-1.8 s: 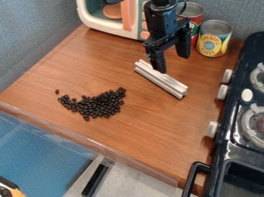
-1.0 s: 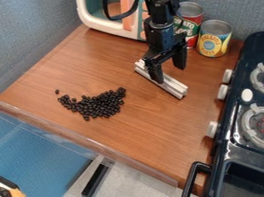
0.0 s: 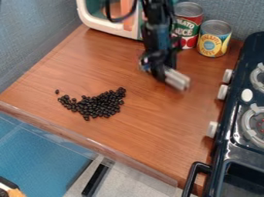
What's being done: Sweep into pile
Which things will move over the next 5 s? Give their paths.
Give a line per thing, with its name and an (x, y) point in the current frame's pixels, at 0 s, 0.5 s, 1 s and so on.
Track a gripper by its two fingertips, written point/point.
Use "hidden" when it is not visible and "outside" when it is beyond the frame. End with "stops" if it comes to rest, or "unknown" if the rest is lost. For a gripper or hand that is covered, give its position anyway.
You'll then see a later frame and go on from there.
silver aluminum bar: (164, 73) (137, 30) (103, 27) (69, 31) (52, 48) (40, 68) (35, 81) (37, 87) (39, 92) (44, 96) (51, 98)
robot gripper: (161, 81)/(172, 72) (134, 39)/(146, 30) (99, 37)/(112, 31) (63, 39)/(77, 36) (46, 56)/(60, 53) (34, 77)/(48, 72) (30, 89)/(45, 85) (31, 97)/(46, 91) (33, 101)/(48, 95) (38, 104)/(53, 97) (46, 106)/(60, 100)

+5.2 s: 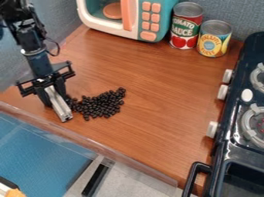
silver aluminum bar: (54, 99) (63, 101) (83, 105) (100, 103) (114, 96) (119, 92) (119, 90) (108, 62) (120, 52) (157, 84) (164, 114)
pile of black beans: (96, 104) (99, 104) (107, 105) (118, 103) (130, 97) (133, 95) stops
robot gripper: (49, 107)/(63, 100) (57, 108)/(72, 101) (78, 112)/(93, 105) (94, 109)/(108, 102) (107, 102)/(121, 95) (112, 98)/(125, 90) (113, 98)/(126, 89) (103, 71)/(116, 62) (115, 63)/(129, 54) (149, 90)/(166, 90) (154, 114)/(172, 121)

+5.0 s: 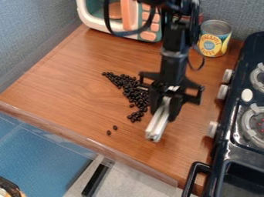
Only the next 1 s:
silver aluminum bar: (164, 114) (165, 125) (171, 130)
robot gripper: (154, 114)/(172, 121) (157, 125)/(173, 131) (159, 130)/(180, 136)

